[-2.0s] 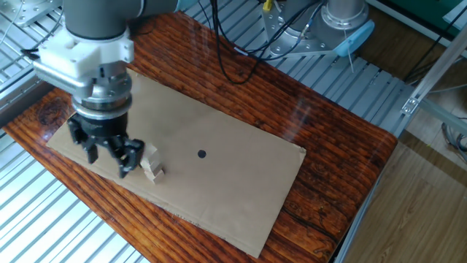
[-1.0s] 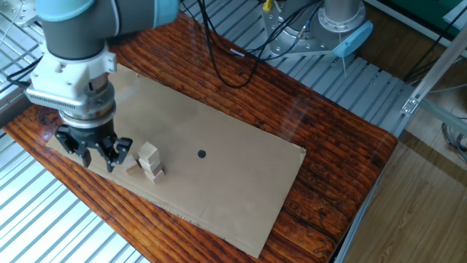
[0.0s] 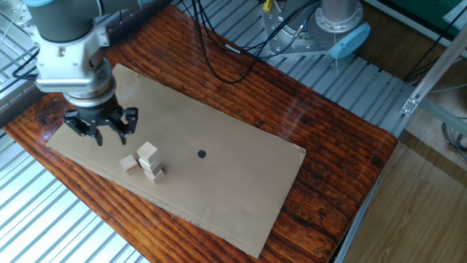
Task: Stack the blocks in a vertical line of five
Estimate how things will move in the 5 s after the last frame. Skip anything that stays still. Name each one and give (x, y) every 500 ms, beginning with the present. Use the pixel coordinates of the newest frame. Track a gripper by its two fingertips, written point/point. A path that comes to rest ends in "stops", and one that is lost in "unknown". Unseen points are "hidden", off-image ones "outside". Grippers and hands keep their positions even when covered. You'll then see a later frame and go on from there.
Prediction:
gripper: (124, 142)/(102, 143) (134, 140)/(113, 143) (138, 147)/(115, 151) (139, 154)/(115, 159) (138, 157)/(119, 162) (137, 160)/(122, 163) (137, 158)/(118, 162) (138, 158)/(117, 163) (138, 159)/(119, 164) (137, 160)/(119, 164) (131, 161)/(125, 163)

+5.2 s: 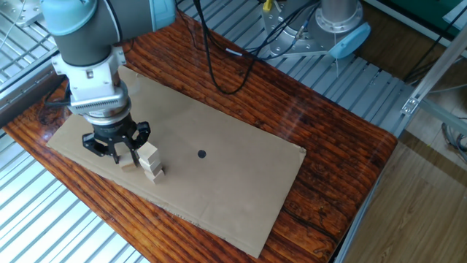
small wooden cube: (127, 162) (129, 150) (130, 135) (132, 120) (134, 127) (135, 139) (139, 139) (139, 139) (136, 141) (129, 144) (129, 140)
gripper: (128, 160)/(127, 160) (121, 149)/(121, 149) (122, 125)/(121, 125) (132, 113)/(131, 113) (138, 122)/(137, 121) (136, 136)/(136, 135) (143, 135)/(143, 135) (141, 135)/(141, 135) (138, 138)/(137, 138) (130, 140)/(129, 140) (130, 133)/(130, 132)

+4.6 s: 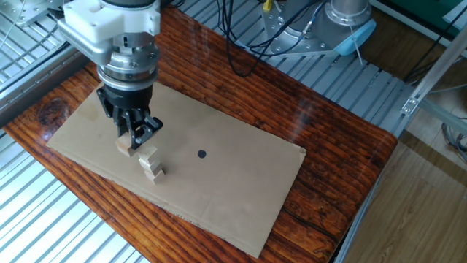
small wooden cube: (128, 145) (129, 139) (131, 140) (135, 142) (139, 142) (142, 143) stops
gripper: (130, 140)/(129, 140) (130, 133)/(130, 132) (133, 134)/(133, 134) (137, 138)/(136, 138) (140, 138)/(140, 138) (142, 138)/(142, 138) (144, 140)/(143, 140) stops

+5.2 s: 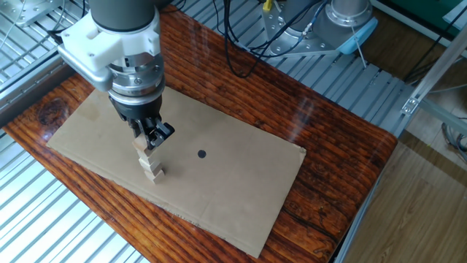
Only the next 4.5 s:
gripper: (145, 141)/(145, 141) (146, 139)/(145, 139) (147, 141)/(146, 140) (145, 142)/(145, 141) (147, 143)/(143, 140) (150, 145)/(142, 139) (155, 149)/(138, 136) (155, 150)/(137, 136) (152, 147)/(133, 133) (137, 135)/(137, 135)

